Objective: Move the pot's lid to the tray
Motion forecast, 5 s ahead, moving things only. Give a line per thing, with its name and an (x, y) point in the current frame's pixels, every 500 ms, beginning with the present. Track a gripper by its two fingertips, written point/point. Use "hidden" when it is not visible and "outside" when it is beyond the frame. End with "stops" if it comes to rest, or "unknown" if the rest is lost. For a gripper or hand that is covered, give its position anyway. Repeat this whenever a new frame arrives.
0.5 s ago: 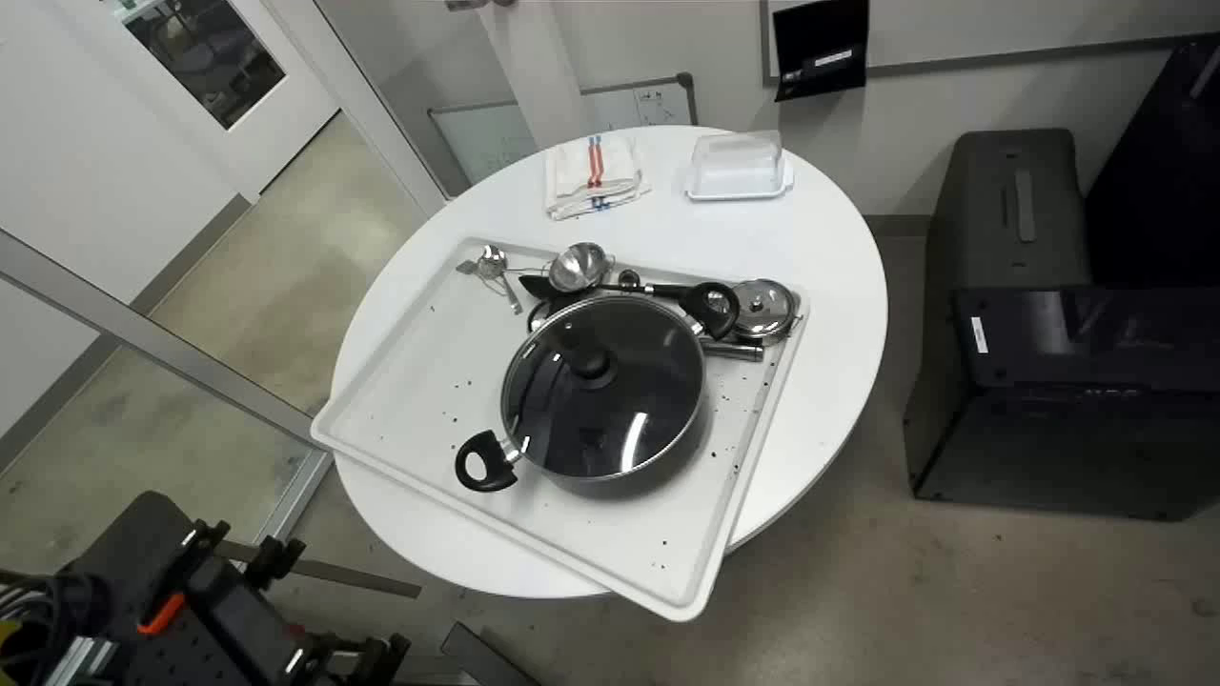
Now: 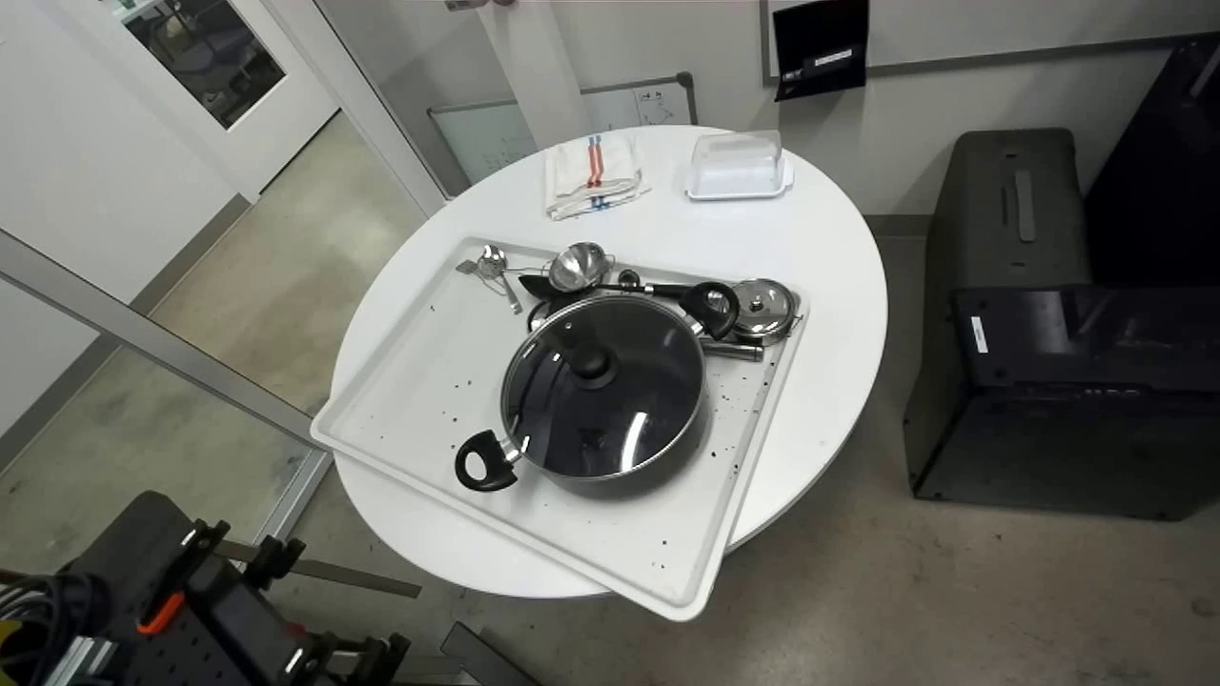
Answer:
gripper: outside outside (122, 80)/(71, 51) (317, 168)/(262, 135) (449, 230)/(401, 192) (525, 281)/(484, 238) (570, 324)/(531, 279) (601, 367)/(562, 323) (613, 378)/(574, 336) (618, 386)/(579, 345) (615, 384)/(585, 353)

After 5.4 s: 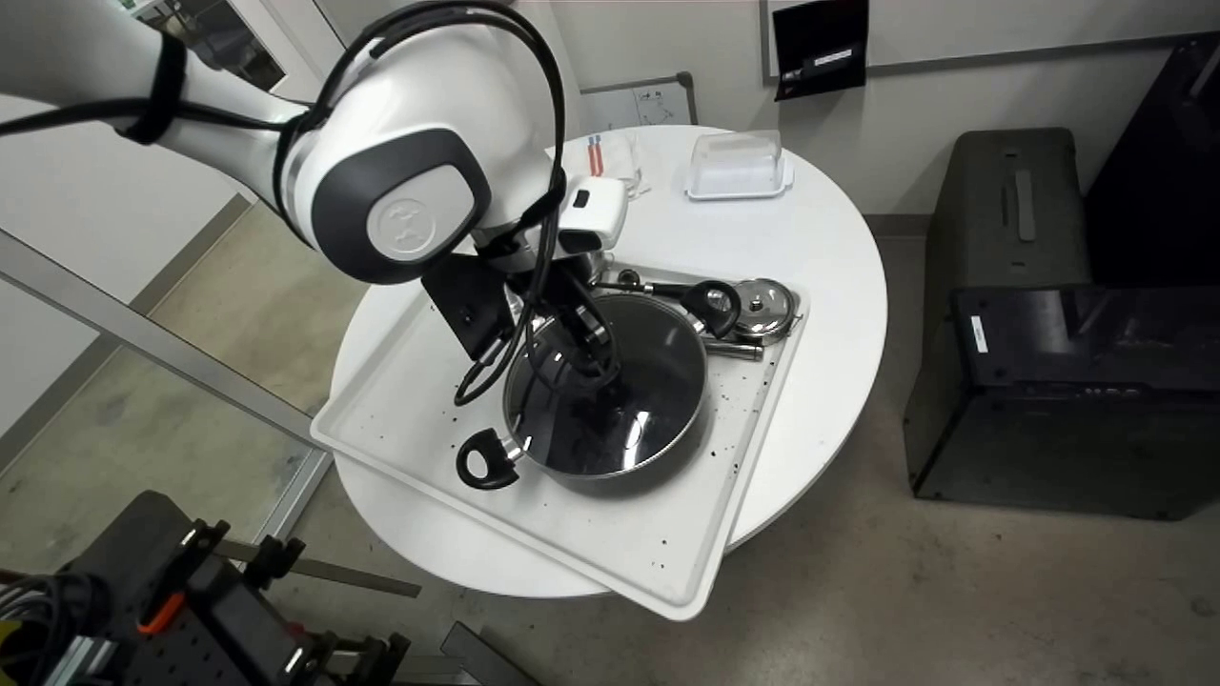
glass pot lid with black knob: (606, 383) (605, 382) (591, 373) (546, 365) (501, 358) (457, 361) (449, 371) (441, 381) (437, 390) (447, 395) (456, 400)
gripper: (613, 374)/(592, 352) (612, 374)/(591, 353) (599, 361)/(575, 340) (562, 351)/(537, 334) (507, 338)/(483, 329) (457, 338)/(434, 336) (426, 348)/(405, 350) (428, 363)/(408, 364) (437, 370)/(416, 370) (453, 378)/(431, 375) (463, 376)/(431, 372)

